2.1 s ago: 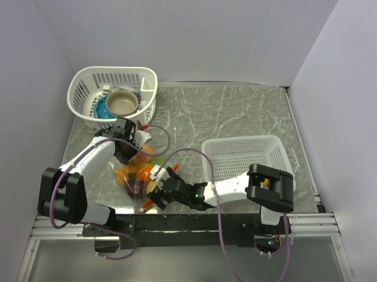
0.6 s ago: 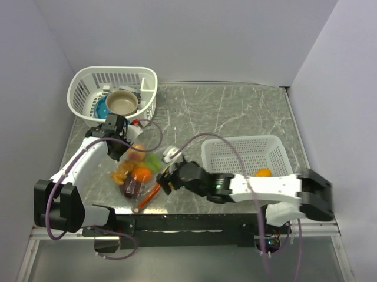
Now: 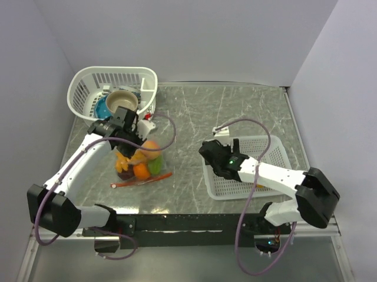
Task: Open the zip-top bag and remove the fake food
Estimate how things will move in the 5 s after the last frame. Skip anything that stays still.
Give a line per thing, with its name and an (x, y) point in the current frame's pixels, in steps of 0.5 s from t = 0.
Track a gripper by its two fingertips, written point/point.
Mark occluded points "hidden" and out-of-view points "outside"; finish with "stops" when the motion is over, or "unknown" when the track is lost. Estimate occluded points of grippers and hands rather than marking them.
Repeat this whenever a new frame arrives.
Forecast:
clear zip-top bag with orange zipper: (140, 163) (133, 173) (129, 172) (134, 178) (133, 176) (132, 176) (131, 176) (138, 173) (143, 170) (144, 172) (143, 174)
yellow pear: hidden (238, 163) (233, 166) (233, 165) (236, 168) hidden hidden (235, 167) hidden hidden (244, 172)
orange tangerine: (141, 171) (134, 175) (134, 175) (142, 175) (145, 172) (143, 173) (141, 173) (151, 176) hidden hidden (223, 177)
green starfruit: (155, 165) (147, 167) (144, 167) hidden (150, 163) hidden hidden hidden (157, 167) (159, 170) (158, 171)
yellow banana: (137, 158) (134, 164) hidden hidden hidden hidden hidden hidden (147, 166) (147, 169) (146, 170)
dark red apple: (125, 172) (117, 181) (117, 180) (135, 191) (134, 186) (133, 186) (131, 186) (137, 183) (142, 181) (143, 184) (142, 185)
knobbly orange-brown ginger piece: (123, 162) (114, 168) (110, 169) (116, 182) (117, 181) (116, 179) (115, 176) (123, 172) (127, 171) (127, 175) (125, 177)
pink-orange peach: (150, 150) hidden hidden hidden hidden hidden hidden hidden (150, 152) (149, 155) (147, 158)
robot's left gripper: (134, 155)/(134, 155) (119, 167)/(119, 167) (118, 168)/(118, 168) (129, 182)/(129, 182) (127, 180)/(127, 180) (128, 180)/(128, 180) (128, 177)/(128, 177) (135, 170)/(135, 170) (132, 172)/(132, 172) (134, 171)/(134, 171) (131, 176)/(131, 176)
robot's right gripper: (213, 154)/(233, 152) (193, 154)/(212, 148) (158, 191)/(166, 181) (140, 191)/(150, 176) (153, 193)/(164, 179) (149, 179)/(160, 166) (139, 183)/(149, 168) (151, 184)/(159, 174) (164, 184)/(171, 173) (210, 149)/(230, 150) (180, 168)/(196, 160)

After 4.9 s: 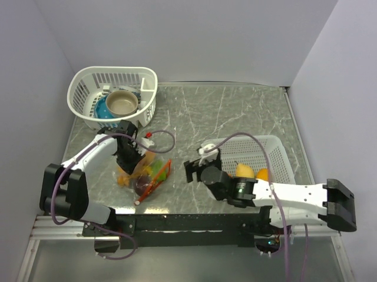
orange tangerine: (223, 177) (221, 177) (221, 177) (223, 181) hidden (220, 177) (221, 178) (221, 179) (221, 182) (221, 183) (223, 187)
green starfruit: (158, 172) (156, 171) hidden hidden (158, 172) (167, 173) hidden hidden (232, 165) stops
yellow-orange lemon: (264, 176) (263, 176) (262, 177) hidden (262, 177) (262, 178) (266, 178) (269, 179) (266, 180) (269, 182) (271, 182)
robot's right gripper: (185, 164)/(204, 156) (156, 187)/(169, 175) (148, 178)/(162, 167) (150, 173)/(161, 165) (157, 184)/(169, 175) (166, 185)/(177, 177) (192, 174)/(203, 167) (210, 159)/(230, 159) (173, 182)/(177, 178) (149, 183)/(158, 174) (151, 178)/(160, 170)

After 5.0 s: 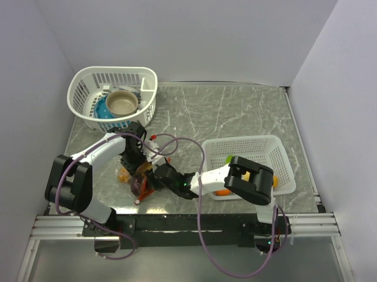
yellow banana: (147, 170) (147, 170) (159, 182) (197, 161) (221, 161) (233, 162) (232, 162) (232, 161) (232, 161) (233, 160) hidden
dark red apple: (138, 185) (138, 186) (140, 197) (140, 191) (140, 191) (141, 190) (140, 190) (140, 189) (150, 181) (165, 179) (212, 152)
knobbly orange-brown ginger piece: (126, 175) (124, 175) (132, 178) (131, 177) (131, 177) (131, 177) (130, 177) (130, 177) (127, 178) (124, 180) (138, 179)
pink-orange peach: hidden hidden (153, 168) (153, 166) (153, 166) (153, 166) (154, 166) (154, 165) (147, 164) (142, 163) (154, 166)
robot's left gripper: (133, 175)/(133, 175) (131, 176)/(131, 176) (131, 175)/(131, 175) (132, 174)/(132, 174) (132, 174)/(132, 174) (132, 174)/(132, 174) (132, 174)/(132, 174) (132, 173)/(132, 173) (124, 171)/(124, 171) (119, 176)/(119, 176) (133, 156)/(133, 156)
robot's right gripper: (150, 178)/(160, 170) (151, 176)/(156, 172) (171, 186)/(176, 181) (205, 173)/(211, 170) (224, 164)/(245, 168) (168, 187)/(185, 173) (140, 203)/(150, 184) (138, 200)/(148, 183) (144, 189)/(153, 177) (163, 188)/(172, 176) (203, 157)/(220, 155)

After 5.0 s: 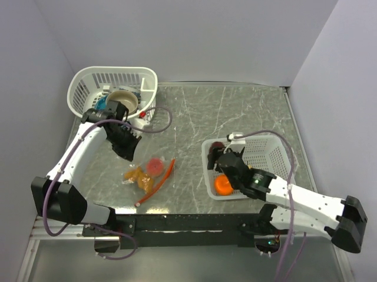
clear zip-top bag with orange zipper: (147, 176) (145, 178) (140, 179) stops
yellow pear: (249, 174) hidden (254, 182) hidden (254, 182) hidden hidden hidden hidden hidden hidden
dark red apple: (217, 150) hidden (221, 167) stops
knobbly orange-brown ginger piece: (140, 179) (145, 187) (141, 189) (140, 187) (140, 187) (139, 186) (137, 186) (138, 185) (165, 176) (220, 143) hidden
pink-orange peach: (155, 166) (150, 167) (146, 169) (145, 168) (145, 167) (146, 166) (148, 166) (150, 166) stops
robot's left gripper: (133, 160)/(133, 160) (123, 171)/(123, 171) (125, 180)/(125, 180) (126, 179)/(126, 179) (125, 180)/(125, 180) (125, 180)/(125, 180) (125, 180)/(125, 180) (125, 178)/(125, 178) (124, 175)/(124, 175) stops
robot's right gripper: (209, 155)/(226, 155) (216, 157)/(237, 158) (168, 186)/(184, 172) (146, 201)/(156, 182) (144, 196)/(154, 178) (149, 198)/(158, 180) (143, 196)/(152, 178) (143, 194)/(148, 184) (164, 193)/(172, 182) (216, 156)/(232, 156) (203, 159)/(225, 156)

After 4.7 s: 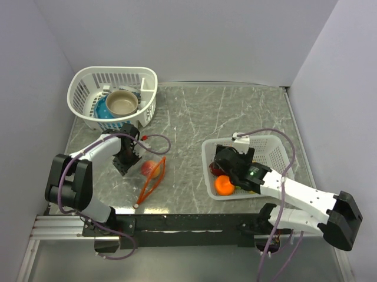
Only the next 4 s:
clear zip-top bag with orange zipper: (140, 178) (140, 177) (140, 177) (137, 176) (137, 176) (152, 171) (171, 167) stops
pink-orange peach: (151, 169) (151, 169) (151, 168) (149, 171) (153, 174) (185, 162) hidden hidden (244, 186)
robot's left gripper: (124, 175)/(124, 175) (126, 172)/(126, 172) (126, 172)/(126, 172) (125, 173)/(125, 173) (125, 174)/(125, 174) (126, 171)/(126, 171) (144, 136)/(157, 149) stops
robot's right gripper: (219, 158)/(240, 160) (175, 181)/(191, 169) (152, 189)/(165, 173) (144, 177)/(157, 162) (141, 180)/(151, 167) (166, 178)/(179, 164) (214, 157)/(234, 158) (209, 151)/(230, 153) (213, 148)/(234, 148)

